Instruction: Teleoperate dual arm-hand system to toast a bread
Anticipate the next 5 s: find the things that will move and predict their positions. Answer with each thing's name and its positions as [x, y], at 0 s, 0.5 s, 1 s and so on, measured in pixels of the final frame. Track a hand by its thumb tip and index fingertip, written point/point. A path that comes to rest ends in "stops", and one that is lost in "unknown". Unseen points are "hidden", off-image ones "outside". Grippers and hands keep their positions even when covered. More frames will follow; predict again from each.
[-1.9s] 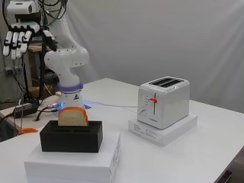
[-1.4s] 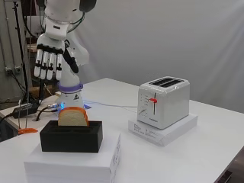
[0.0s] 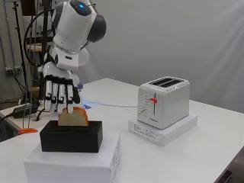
slice of bread: [74, 124] [74, 123] [75, 123] [75, 123] [75, 123] [75, 123] [79, 121] [78, 122] [80, 117] [83, 110] [97, 95]
five-fingered robot hand: [77, 103]/[70, 112] [71, 111]/[67, 125] [71, 107]/[66, 121] [87, 102]/[88, 112] [94, 102]/[100, 110] [77, 106]/[76, 116] [71, 111]/[68, 120] [65, 108]/[57, 116] [70, 104]/[63, 111] [77, 100]/[75, 105] [94, 87]/[96, 89]

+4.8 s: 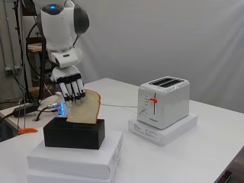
slice of bread: [85, 106] [116, 78] [136, 67] [145, 61] [153, 64] [156, 66] [157, 67] [156, 67] [159, 67] [160, 70] [160, 71]
five-fingered robot hand: [81, 98]/[83, 101] [113, 70]/[117, 71] [134, 60]/[142, 59] [143, 55]/[149, 53] [150, 59]/[158, 56] [152, 61]/[162, 59] [151, 63]/[162, 61] [151, 62]/[162, 60] [154, 61]/[166, 59] [156, 65]/[167, 64] [155, 67]/[167, 65]

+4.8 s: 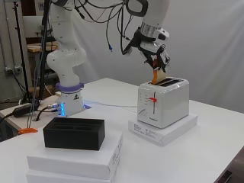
slice of bread: [160, 71] [159, 71] [160, 73] [161, 76] [162, 79] [162, 81] stops
five-fingered robot hand: [155, 67]/[167, 66] [155, 66]/[166, 64] [157, 66]/[168, 65] [161, 66]/[173, 67] [165, 67]/[177, 69] [155, 59]/[158, 68] [149, 65]/[146, 79] [152, 79]/[148, 92] [154, 93]/[147, 105] [151, 105]/[143, 116] [150, 104]/[143, 116]

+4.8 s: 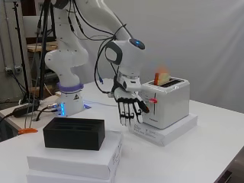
slice of bread: [162, 81] [162, 81] [162, 81] [162, 83] [162, 87] [162, 84] [162, 82] stops
five-fingered robot hand: [148, 112]/[141, 122] [152, 96]/[145, 108] [154, 94]/[144, 108] [151, 103]/[139, 116] [150, 107]/[140, 121] [157, 98]/[147, 111] [161, 94]/[151, 108] [159, 102]/[149, 118] [159, 103]/[149, 119] [159, 101]/[149, 117] [157, 96]/[148, 113]

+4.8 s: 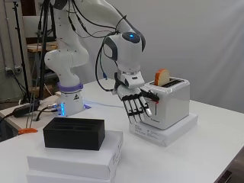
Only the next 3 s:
slice of bread: [162, 81] [161, 81] [161, 81] [160, 81] [159, 84] [158, 87] [157, 90]
flat white box with label: [164, 126] [163, 126] [162, 125] [162, 125] [161, 125] stops
five-fingered robot hand: [159, 99]/[150, 116] [153, 91]/[144, 106] [148, 83]/[139, 97] [143, 75]/[133, 87] [142, 86]/[133, 99] [142, 97]/[132, 112] [141, 108]/[132, 124]

